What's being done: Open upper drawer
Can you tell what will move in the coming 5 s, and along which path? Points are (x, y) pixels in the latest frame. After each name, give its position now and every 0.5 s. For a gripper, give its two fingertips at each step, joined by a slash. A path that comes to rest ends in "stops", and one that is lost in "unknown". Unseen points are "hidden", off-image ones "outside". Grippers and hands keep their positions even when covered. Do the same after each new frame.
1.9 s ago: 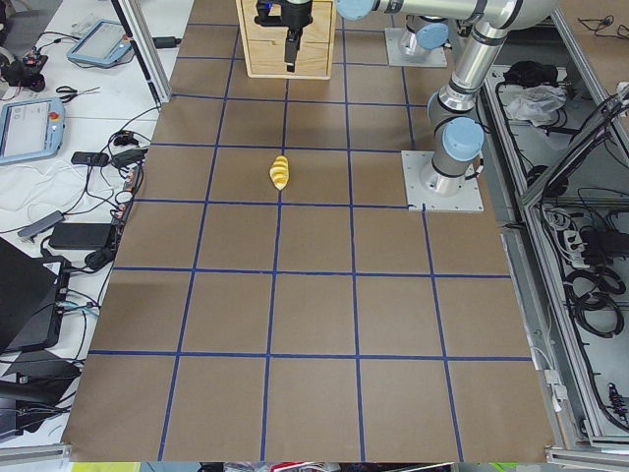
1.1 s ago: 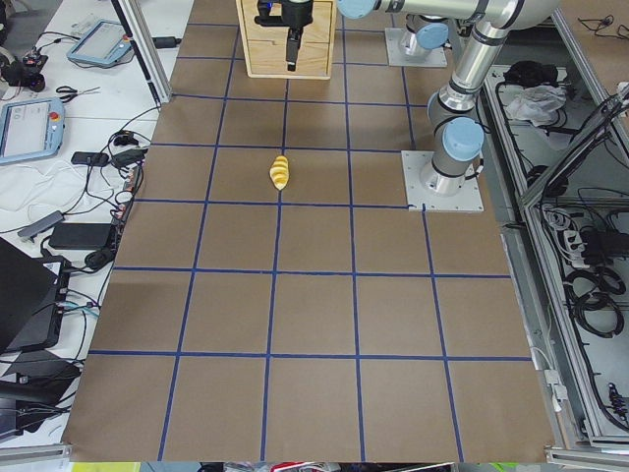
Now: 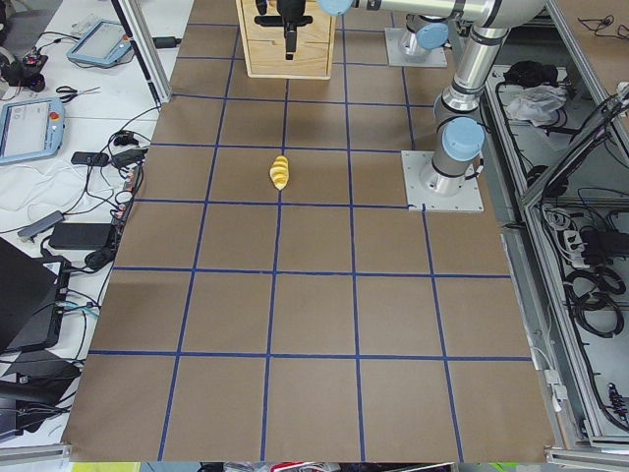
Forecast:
black robot gripper: (289, 59)/(290, 51) (290, 52)/(292, 45) (291, 45)/(295, 39) (292, 38)/(297, 33) (293, 40)/(298, 35) (292, 42)/(297, 37) (291, 44)/(296, 40) (291, 45)/(295, 41) stops

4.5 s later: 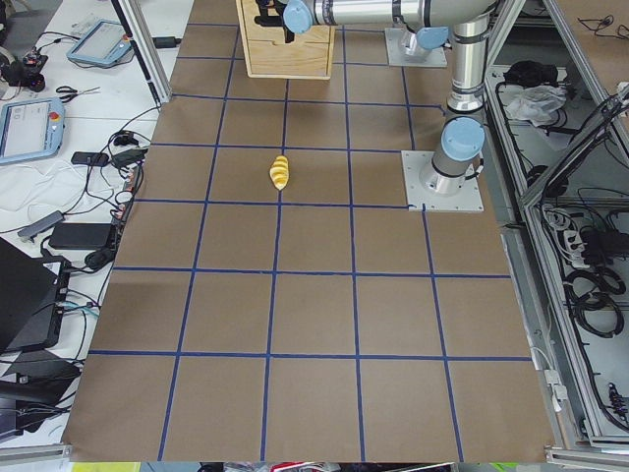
wooden drawer with black handle: (286, 17) (286, 17) (286, 17) (286, 17) (286, 20) (286, 22) (286, 25) (286, 27) (285, 30) stops
black robot gripper: (288, 42)/(291, 40) (287, 44)/(290, 42) (287, 46)/(289, 44) (285, 48)/(288, 46) (282, 51)/(284, 48) (279, 55)/(281, 52) (276, 59)/(277, 56) (274, 63)/(275, 60) (275, 67)/(276, 64) stops

